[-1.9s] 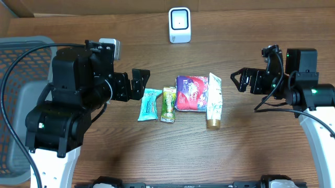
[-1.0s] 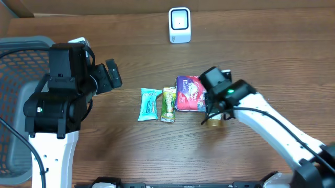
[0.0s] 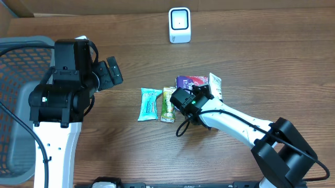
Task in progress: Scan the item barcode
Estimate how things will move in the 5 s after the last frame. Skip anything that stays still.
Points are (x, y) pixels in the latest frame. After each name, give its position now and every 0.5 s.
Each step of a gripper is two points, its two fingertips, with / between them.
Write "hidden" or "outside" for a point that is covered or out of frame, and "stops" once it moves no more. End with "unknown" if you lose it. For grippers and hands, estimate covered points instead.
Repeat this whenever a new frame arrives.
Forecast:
white tube with gold cap: (214, 101) (214, 101) (215, 101) (216, 101) (216, 103) (211, 90) (202, 83) (192, 80) (183, 76) (182, 77) (183, 80)
robot's right gripper: (204, 114)/(222, 110) (204, 111)/(224, 108) (210, 112)/(228, 110) (209, 113)/(227, 111) (220, 116)/(222, 115) (208, 106)/(210, 106) (192, 96)/(193, 95) (182, 90)/(182, 90) (184, 95)/(184, 94) (184, 97)/(184, 96) (184, 98)/(184, 97)

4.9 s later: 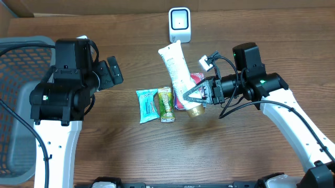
white tube with gold cap: (181, 78) (192, 86) (190, 88) (203, 71) (209, 63) (213, 67) (216, 79) (218, 89) (220, 90) (220, 90) (223, 88)
robot's right gripper: (184, 98)/(184, 97) (193, 102)/(194, 101) (193, 104)/(193, 103) (208, 84)/(208, 84) (209, 81)/(208, 81) (208, 83)/(209, 83) (213, 91)/(213, 91) (218, 94)/(224, 100) (235, 84)/(243, 89) (222, 98)/(222, 98) (228, 106)/(228, 106)

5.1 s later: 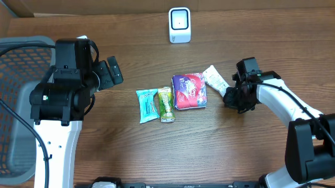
white tube with gold cap: (224, 87) (231, 76) (231, 76) (231, 76) (228, 73) (226, 71) (225, 71) (223, 69) (228, 83) (229, 67) (206, 44)
pink and purple pack: (189, 91) (189, 91) (189, 91) (189, 91) (189, 92) (189, 92) (189, 92) (188, 93) (191, 103) (192, 110) (192, 110)
robot's right gripper: (230, 105)/(230, 105) (244, 76)/(253, 81) (223, 78)/(235, 92) (223, 72)/(231, 86) (228, 70)/(231, 73) (235, 81)/(243, 86) (222, 67)/(230, 75) (223, 68)/(223, 68) (228, 83)/(229, 83) (230, 70)/(230, 70) (208, 53)/(208, 53)

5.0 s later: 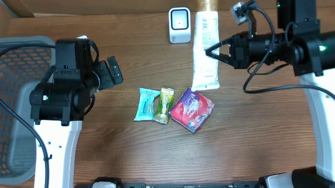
white tube with gold cap: (206, 44) (200, 47) (202, 14) (195, 13) (189, 11) (190, 13) (190, 15) hidden (274, 48) (281, 75) (281, 90)
robot's right gripper: (208, 53)/(208, 53) (200, 55)/(200, 55) (200, 13)/(200, 13) (202, 12)/(202, 12) (193, 16)/(193, 16) (195, 19)/(195, 19) (197, 17)/(197, 17) (201, 11)/(201, 11) (277, 39)/(277, 39) (280, 76)/(280, 76) (278, 77)/(283, 97)

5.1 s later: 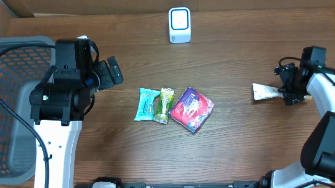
pink and purple pack: (192, 110) (192, 110) (192, 110) (193, 106) (198, 98) (209, 89) (228, 79) (223, 84) (215, 92) (206, 100) (205, 101)
robot's right gripper: (276, 75)/(284, 97) (250, 67)/(267, 81) (200, 94)/(218, 88) (196, 106)/(209, 98) (200, 105)/(200, 105) (230, 79)/(230, 79) (238, 81)/(238, 81) (229, 89)/(229, 89) (206, 102)/(215, 97) (175, 105)/(189, 99) (199, 66)/(225, 64)

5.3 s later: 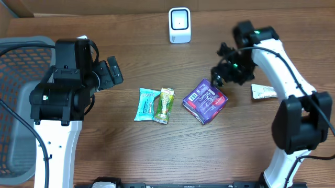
pink and purple pack: (205, 101) (204, 102) (202, 102) (203, 98) (197, 74) (192, 57) (191, 52) hidden hidden (193, 0) (195, 7)
robot's right gripper: (213, 86)/(233, 82) (211, 96)/(225, 93) (209, 100)/(213, 99) (212, 97)/(214, 97) (210, 64)/(211, 63) (205, 59)/(206, 58) (211, 37)/(212, 37) outside (194, 1)/(195, 0) outside (195, 8)/(195, 8)

